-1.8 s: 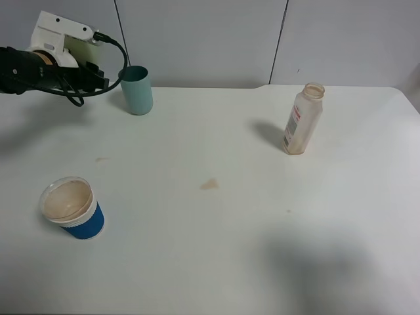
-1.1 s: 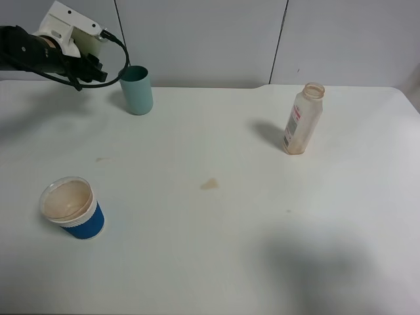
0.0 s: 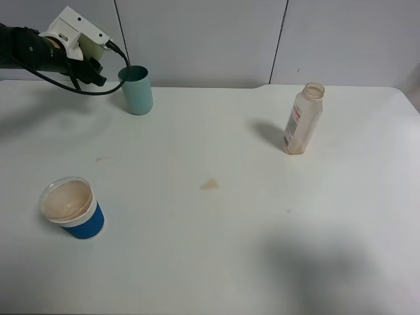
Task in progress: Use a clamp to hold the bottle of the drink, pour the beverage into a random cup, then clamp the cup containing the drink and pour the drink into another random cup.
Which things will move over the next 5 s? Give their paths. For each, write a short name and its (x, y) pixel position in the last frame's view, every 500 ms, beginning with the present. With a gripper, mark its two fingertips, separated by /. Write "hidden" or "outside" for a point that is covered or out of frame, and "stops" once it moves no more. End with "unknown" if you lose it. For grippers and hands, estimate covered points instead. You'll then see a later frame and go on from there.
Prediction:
light green cup: (87, 49) (87, 47) (93, 49) (98, 50) (101, 50) (103, 51) (105, 51) (106, 50) stops
black robot gripper: (73, 41)/(98, 63) (74, 39)/(99, 61) (80, 39)/(103, 64) (85, 39)/(106, 67) (89, 38)/(108, 68) (91, 38)/(108, 70) (93, 37)/(108, 70) (94, 36)/(108, 70) (96, 35)/(108, 70) stops

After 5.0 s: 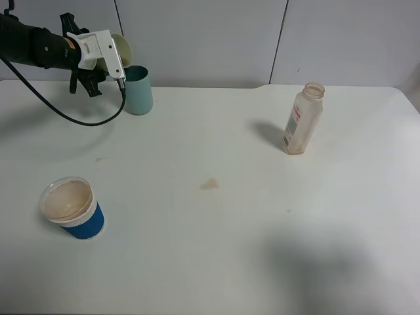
black robot gripper: (99, 35)/(108, 70) (100, 35)/(108, 70) (102, 38)/(108, 73) (103, 36)/(109, 72) (104, 35)/(109, 71) (104, 34)/(109, 71) (104, 32)/(108, 68) (105, 29)/(107, 64) (106, 30)/(107, 65) (106, 30)/(106, 65) (107, 28)/(105, 61)

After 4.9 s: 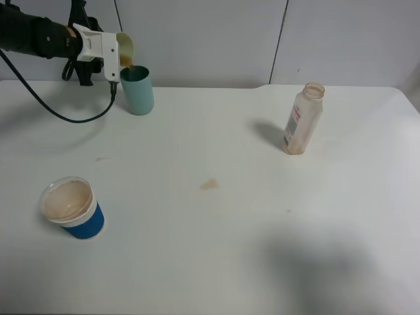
light green cup: (113, 45) (113, 44) (114, 44) (115, 43) (116, 40) (116, 39) (113, 37) (94, 13) (85, 34) (77, 57) (69, 70)
black robot gripper: (107, 28)/(105, 62) (107, 27)/(104, 60) (107, 28)/(102, 60) (108, 25)/(102, 59) (108, 21)/(102, 56) (108, 20)/(102, 55) (105, 18)/(103, 53) (80, 4)/(99, 34) (71, 29)/(94, 54) (62, 55)/(88, 77) (55, 72)/(85, 88)

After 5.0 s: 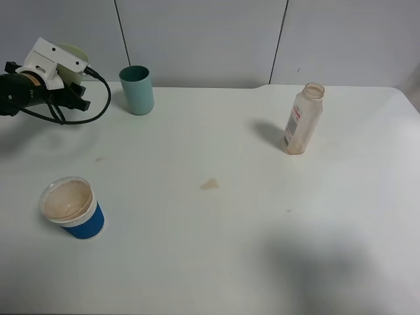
light green cup: (69, 70) (63, 70) (58, 71) (66, 88) (74, 105) (76, 107) stops
black robot gripper: (55, 72)/(85, 88) (50, 77)/(83, 87) (47, 81)/(81, 87) (54, 94)/(89, 99) (62, 108)/(96, 112) (65, 109)/(99, 113) (67, 109)/(101, 112) (67, 108)/(101, 111) (64, 109)/(102, 111) (59, 111)/(102, 111) (48, 101)/(96, 99)

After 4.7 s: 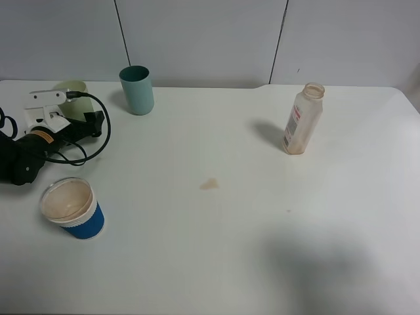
black robot gripper: (56, 112)/(102, 112) (42, 92)/(92, 89) (28, 73)/(81, 67) (14, 53)/(71, 44) outside outside outside outside outside outside outside

